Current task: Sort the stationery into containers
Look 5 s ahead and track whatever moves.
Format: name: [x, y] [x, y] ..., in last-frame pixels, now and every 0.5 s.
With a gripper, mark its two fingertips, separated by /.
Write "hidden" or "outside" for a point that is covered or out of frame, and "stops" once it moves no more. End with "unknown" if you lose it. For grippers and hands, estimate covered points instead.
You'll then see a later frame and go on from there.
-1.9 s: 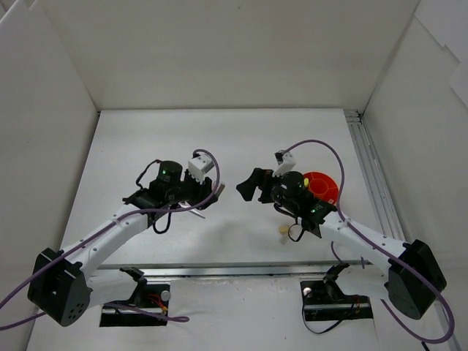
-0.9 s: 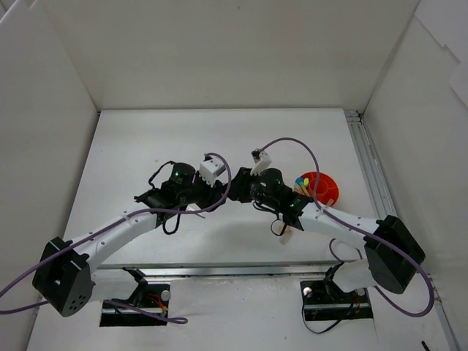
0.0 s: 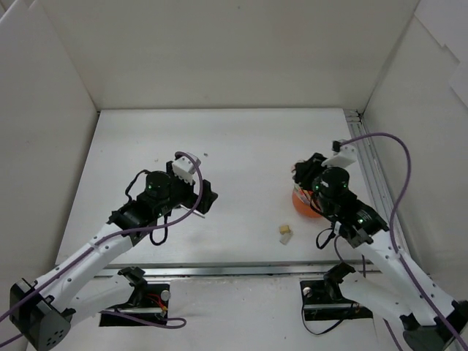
small white staple box: [298, 168] [330, 201] [331, 200] [329, 199] [328, 199] hidden [329, 197] [329, 197] hidden [328, 198] [328, 198]
robot's left gripper: [193, 181]/[217, 194] [189, 190]/[213, 198] [186, 190]/[210, 197] [186, 190]/[209, 197] [185, 191]/[209, 198] [183, 200]/[206, 205] [174, 210]/[199, 211] [172, 210]/[198, 210] [171, 209]/[197, 210] [169, 200]/[195, 200] [173, 199]/[198, 201]
robot's right gripper: [298, 164]/[305, 166] [337, 188]/[344, 192] [333, 191]/[340, 195] [329, 192]/[336, 197] [323, 180]/[346, 195] [266, 210]/[292, 202] [267, 227]/[290, 220] [280, 230]/[289, 229] [276, 222]/[283, 221] [306, 165]/[314, 166] [327, 164]/[334, 167]

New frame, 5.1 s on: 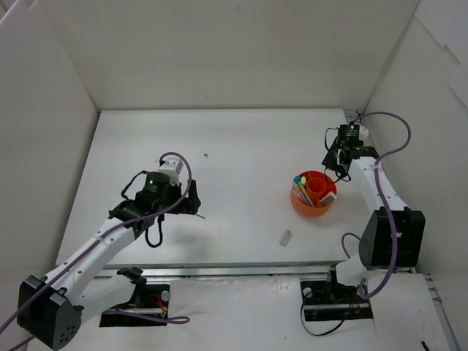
grey-white eraser: [286, 238] [286, 238] [286, 238] [286, 238] [286, 238] [285, 237] [279, 232] hidden [327, 176] [326, 178] hidden
robot's left gripper: [173, 199]/[199, 201] [174, 199]/[199, 202] [173, 197]/[199, 200] [172, 196]/[197, 199] [170, 204]/[196, 206] [168, 206]/[194, 208] [168, 207]/[194, 208] [166, 197]/[192, 197] stops
robot's right gripper: [327, 165]/[334, 168] [323, 174]/[330, 178] [323, 172]/[332, 178] [299, 166]/[326, 173] [261, 216]/[289, 216] [275, 232]/[294, 237] [270, 211]/[275, 212] [311, 152]/[316, 152] [324, 161]/[328, 160] [322, 169]/[326, 168] [319, 171]/[329, 170]

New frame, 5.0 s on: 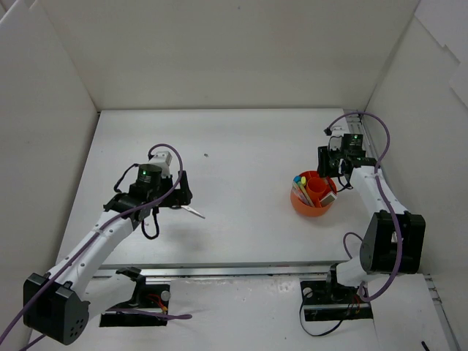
black-handled scissors: [184, 205] [184, 205] [184, 205] [184, 205] [184, 205] [183, 205] [194, 193] [210, 198] [222, 201] [238, 188] [281, 167]
robot's left gripper: [165, 195]/[190, 194] [162, 196]/[188, 193] [144, 213]/[166, 201] [146, 213]/[166, 203] [153, 211]/[169, 203] [164, 204]/[165, 203] [175, 188]/[176, 188] [196, 182]/[197, 182] [207, 184]/[208, 184] [196, 178]/[216, 184] [179, 181]/[206, 190]
robot's right gripper: [319, 171]/[328, 170] [312, 162]/[339, 158] [242, 181]/[263, 166] [247, 175]/[272, 165] [257, 174]/[283, 166] [265, 173]/[293, 166] [260, 179]/[287, 171] [223, 194]/[240, 180] [209, 195]/[217, 189] [213, 192]/[215, 191] [276, 151]/[278, 150]

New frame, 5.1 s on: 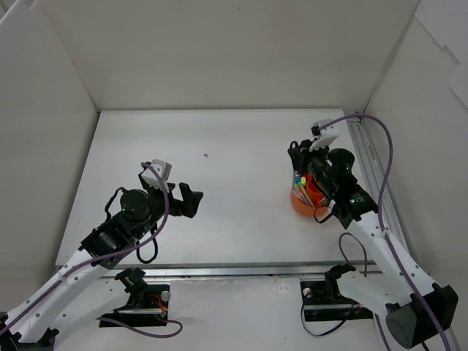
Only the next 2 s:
black-handled scissors: [295, 161] [315, 170] [313, 175] [308, 180] [308, 180]
robot's left gripper: [177, 185]/[204, 193] [179, 192]/[206, 198] [178, 192]/[205, 198] [174, 192]/[201, 196] [151, 197]/[178, 192]
robot's right gripper: [290, 149]/[293, 148] [319, 154]/[323, 154] [318, 158]/[321, 158] [312, 156]/[342, 159] [344, 173]/[370, 190]

